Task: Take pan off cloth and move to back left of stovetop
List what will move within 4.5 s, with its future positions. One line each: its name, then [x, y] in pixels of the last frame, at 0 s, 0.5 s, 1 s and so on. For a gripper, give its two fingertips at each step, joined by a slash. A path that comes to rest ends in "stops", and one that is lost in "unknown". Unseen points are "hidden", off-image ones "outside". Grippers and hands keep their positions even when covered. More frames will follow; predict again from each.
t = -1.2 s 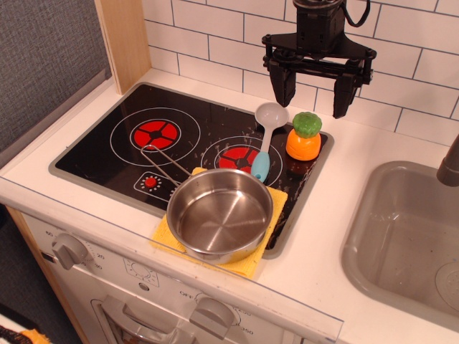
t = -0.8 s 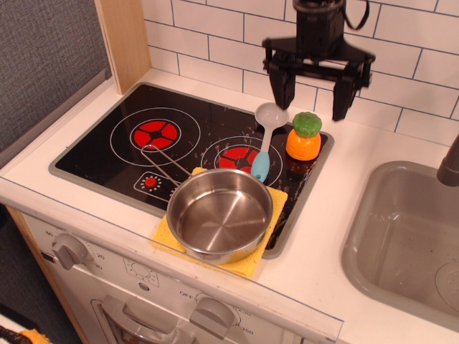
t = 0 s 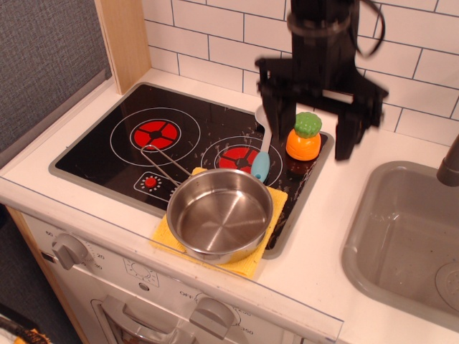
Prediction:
small steel pan: [218, 214] [218, 214] [218, 214] [221, 215] [227, 219] [213, 156] [194, 131] [176, 106] [175, 102] [182, 109]
black robot gripper: [281, 141]/[342, 159] [268, 182]/[323, 205] [255, 222]/[304, 251] [253, 242]/[287, 266] [257, 248]/[271, 259] [247, 166]/[262, 177] [227, 138]/[241, 147] [208, 110]/[219, 116] [203, 103]/[222, 110] [206, 103]/[239, 111]

